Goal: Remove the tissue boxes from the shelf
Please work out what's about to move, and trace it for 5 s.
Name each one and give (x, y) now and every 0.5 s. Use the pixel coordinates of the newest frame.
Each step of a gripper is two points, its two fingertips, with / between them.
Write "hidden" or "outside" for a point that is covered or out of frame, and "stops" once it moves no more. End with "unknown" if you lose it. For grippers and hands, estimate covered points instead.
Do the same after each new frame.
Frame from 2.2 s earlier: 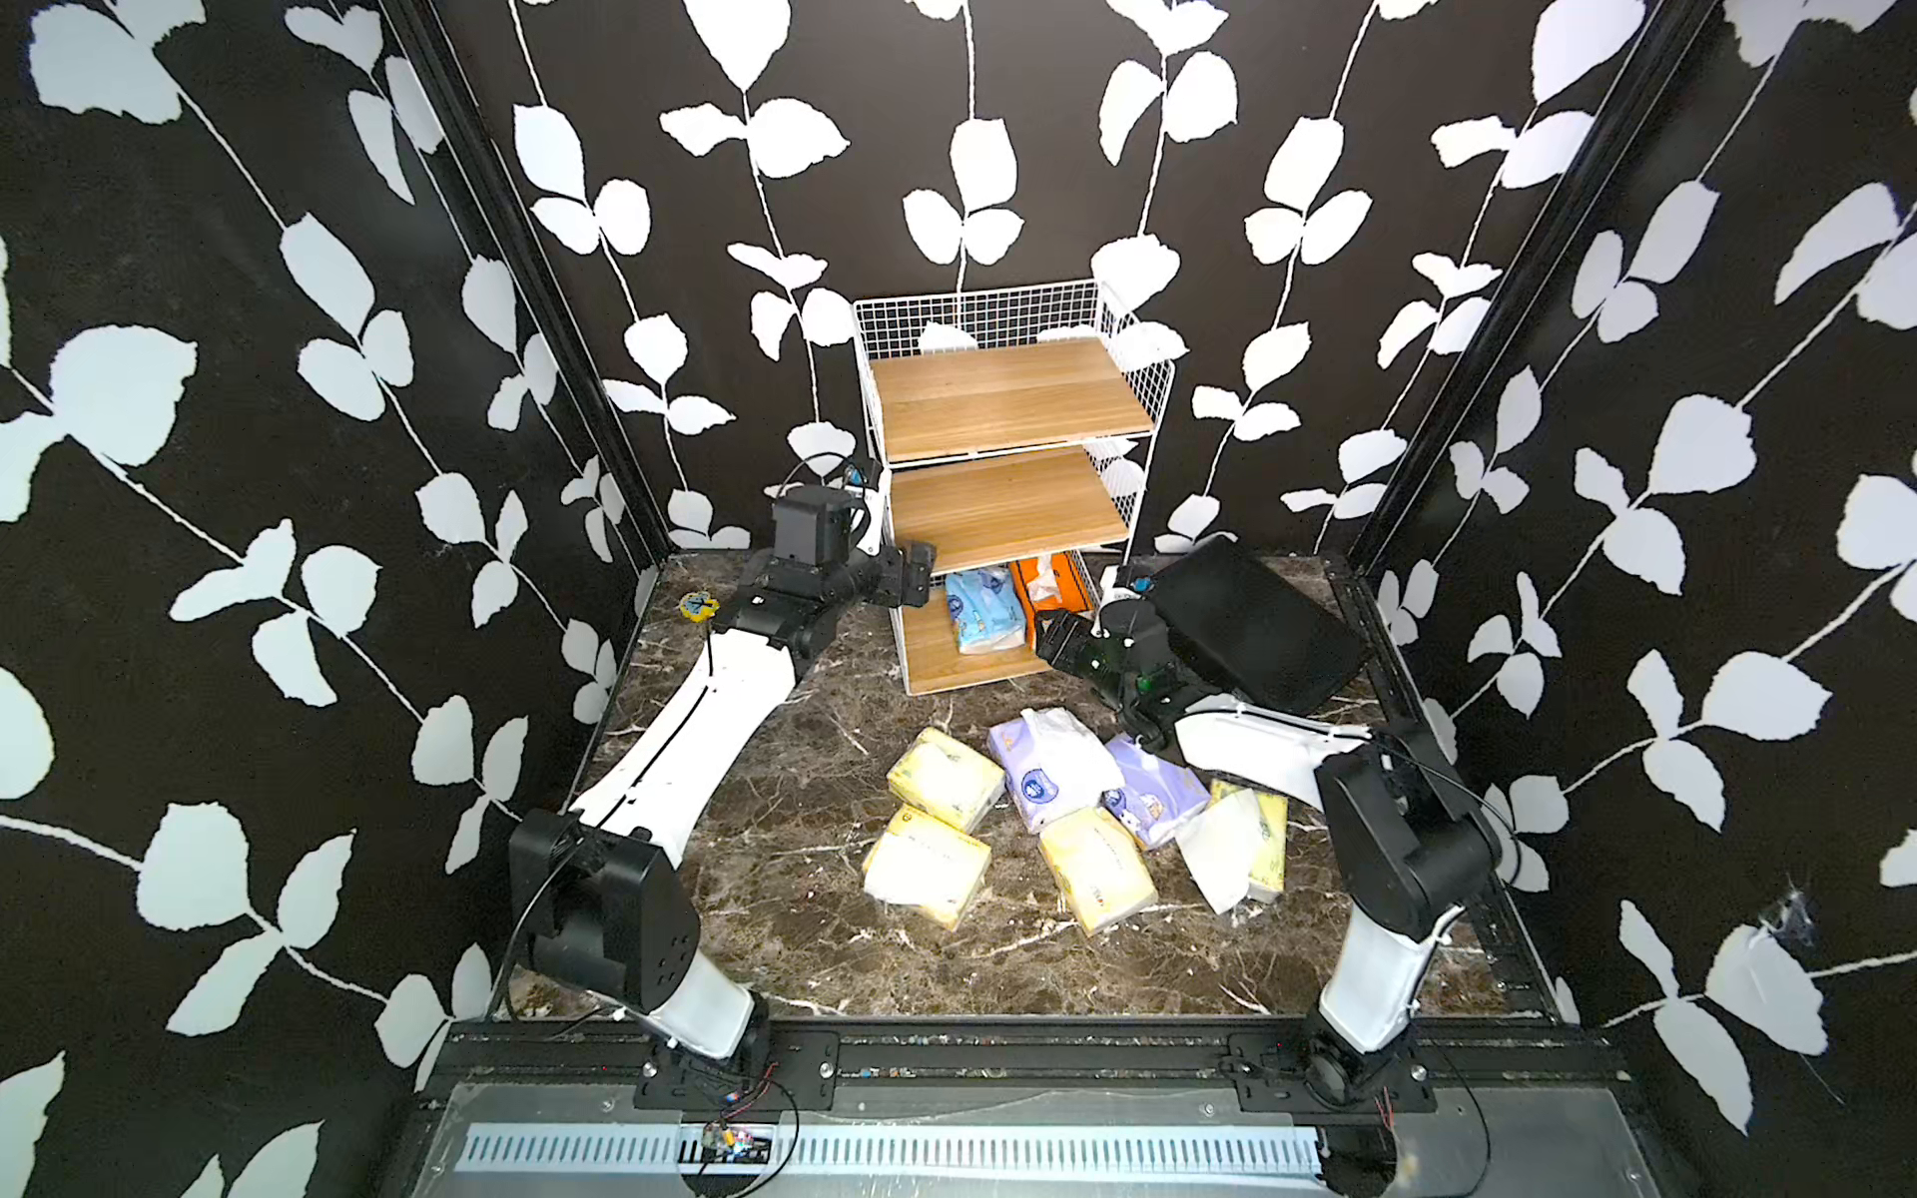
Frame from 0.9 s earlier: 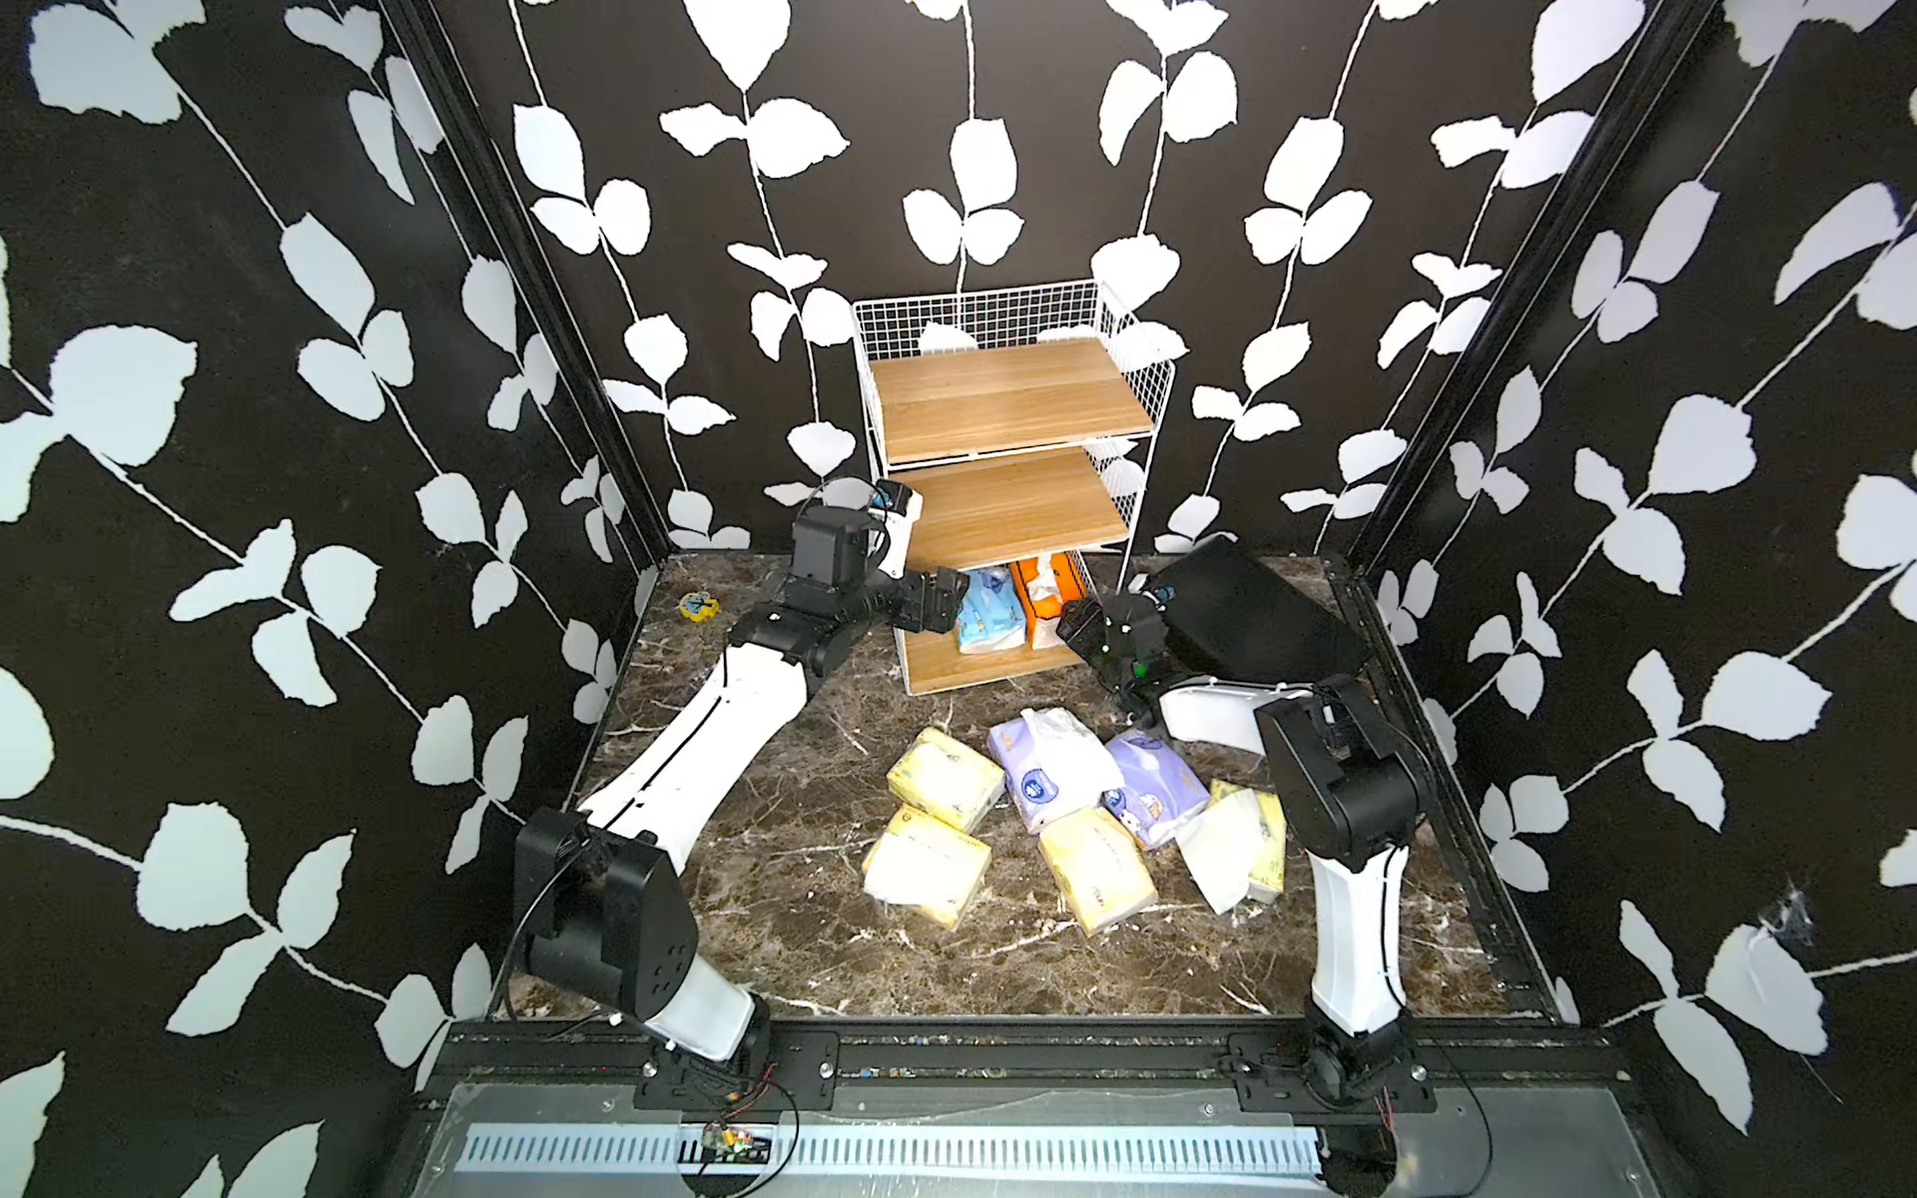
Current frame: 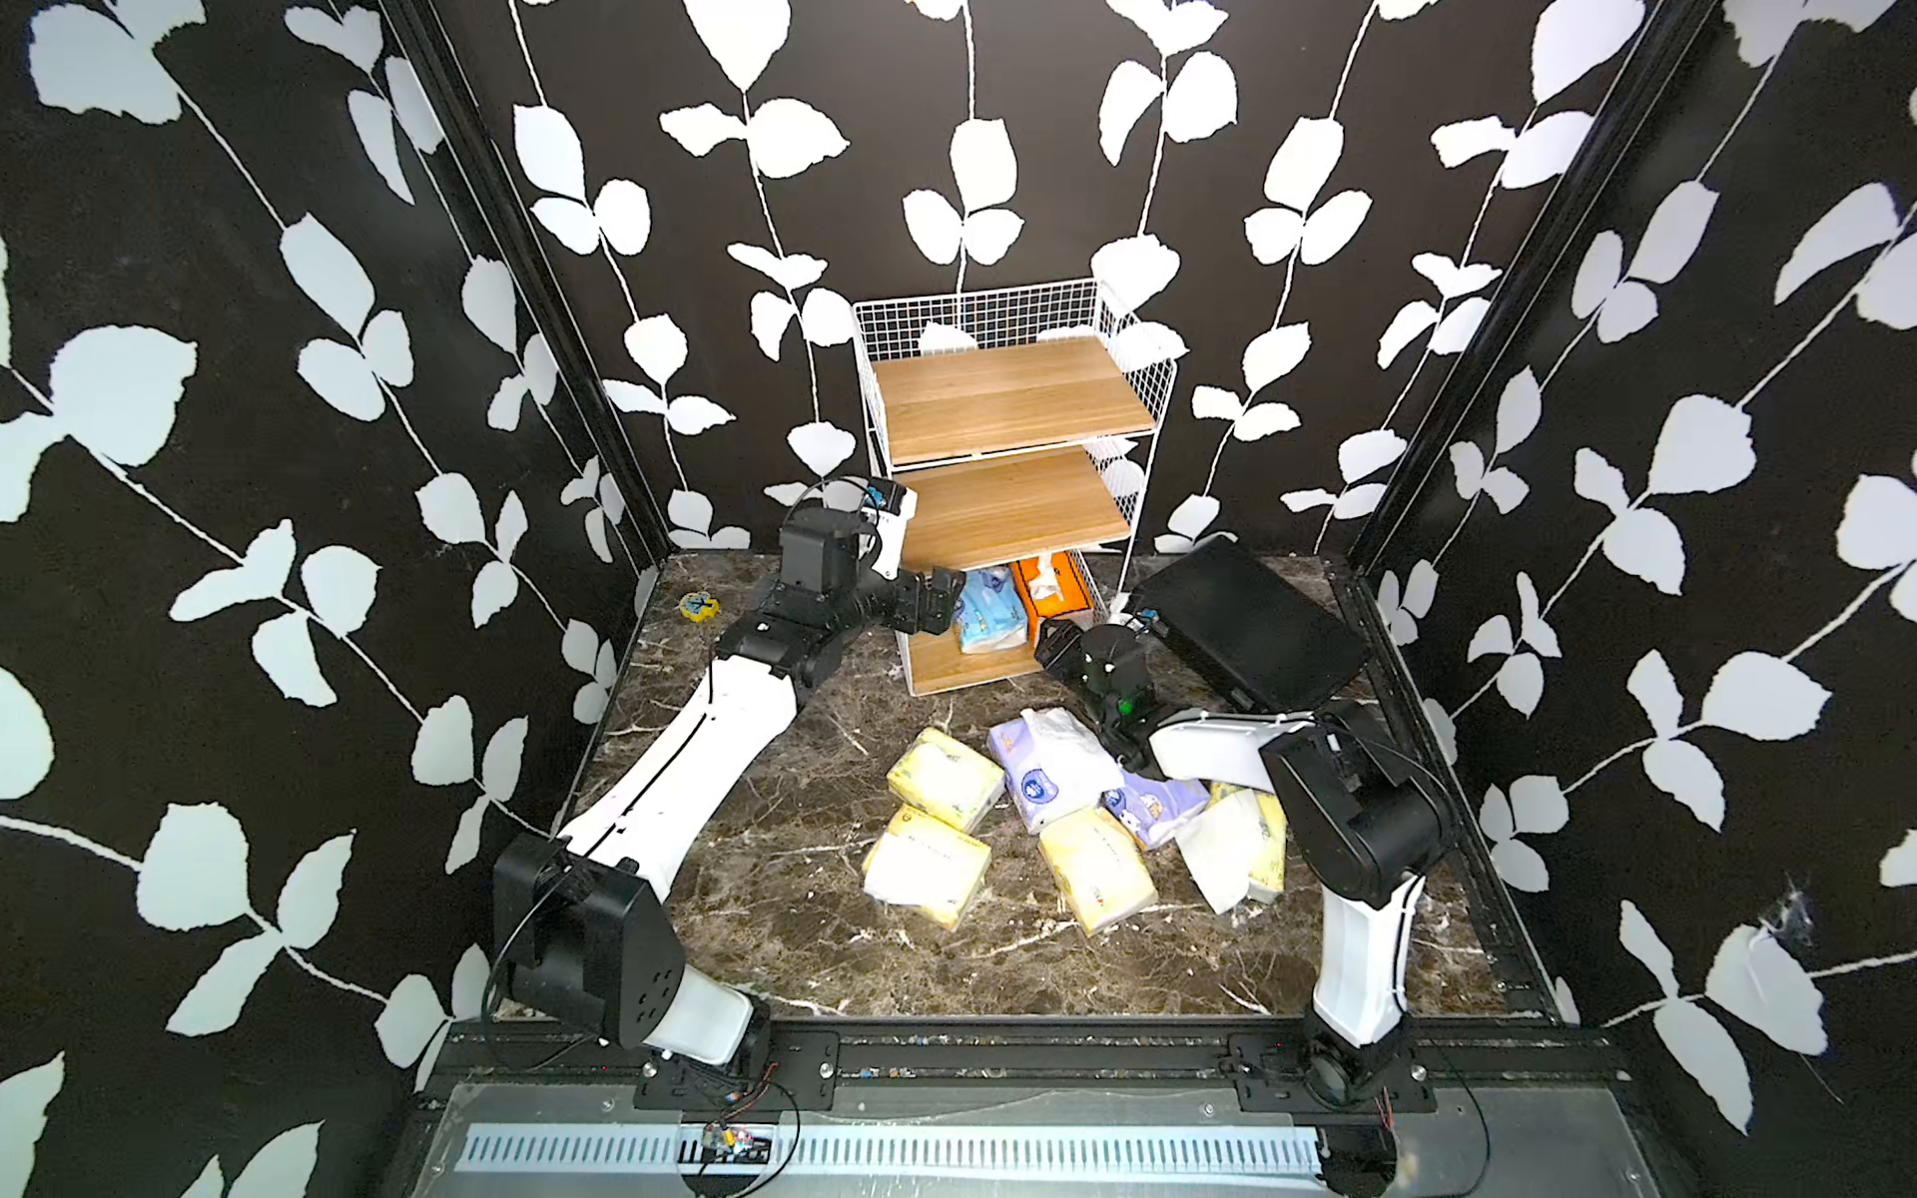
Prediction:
orange tissue box: (1051, 590) (1051, 590) (1051, 590) (1054, 592) (1061, 606) (1073, 638) (1084, 677) (1104, 712) (1114, 725) (1121, 740) (1123, 740)
blue tissue pack: (988, 605) (988, 605) (988, 605) (988, 605) (983, 609) (966, 623) stops
purple tissue pack: (1147, 788) (1147, 788) (1147, 788) (1147, 788) (1147, 788) (1147, 788) (1150, 794) (1166, 826) (1177, 839) stops
yellow pack with white tissue: (1237, 845) (1237, 845) (1237, 845) (1237, 845) (1237, 845) (1237, 845) (1237, 845) (1266, 864) (1279, 869) stops
robot's right gripper: (1048, 621)/(1078, 645) (1037, 609)/(1063, 636) (1038, 590)/(1065, 619) (1048, 611)/(1067, 631) (1067, 627)/(1068, 628) (1095, 661)/(1096, 662) (1116, 718)/(1118, 719) (1147, 757)/(1149, 758) (1121, 713)/(1161, 721) (1003, 656)/(1040, 666) (977, 628)/(1014, 642)

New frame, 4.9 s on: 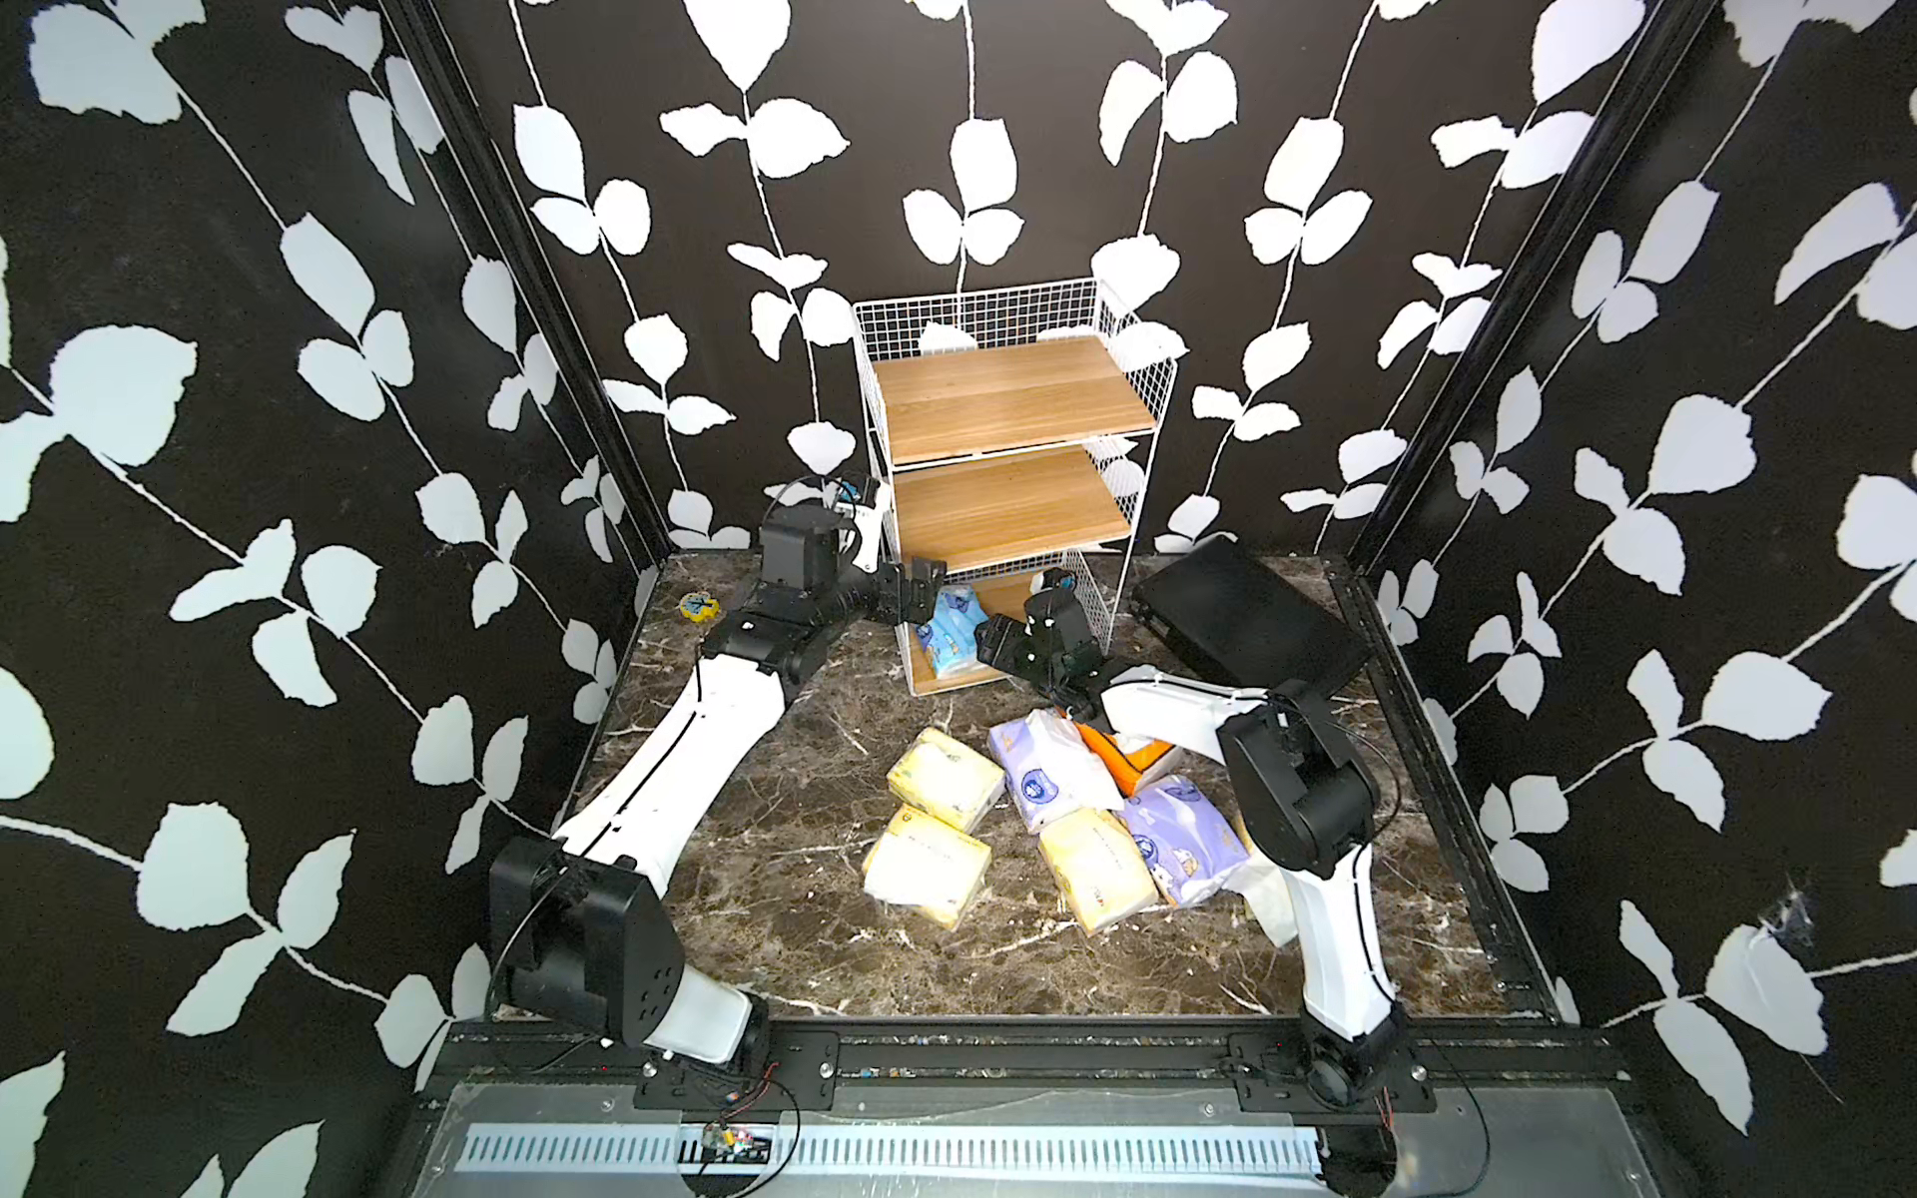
blue tissue pack: (953, 629) (953, 629) (955, 641) (960, 683) (948, 713) (928, 729) stops
yellow tissue pack: (944, 779) (944, 779) (944, 779) (941, 781) (933, 792) (921, 809) stops
yellow tissue pack: (926, 866) (926, 866) (926, 866) (924, 868) (920, 879) (912, 899) stops
robot's left gripper: (873, 553)/(943, 568) (874, 554)/(945, 568) (877, 560)/(947, 570) (884, 540)/(955, 546) (888, 552)/(958, 558) (864, 532)/(940, 542) (781, 553)/(872, 561) (751, 654)/(840, 660) (715, 726)/(799, 724) (721, 740)/(799, 737) (736, 715)/(811, 717)
robot's right gripper: (978, 628)/(1015, 642) (982, 634)/(1001, 640) (998, 644)/(1000, 645) (1016, 700)/(1018, 700) (989, 727)/(991, 727) (970, 734)/(972, 733) (960, 702)/(1018, 676) (1175, 672)/(1264, 662) (1281, 756)/(1368, 769) (1265, 735)/(1346, 748) (1249, 732)/(1326, 739)

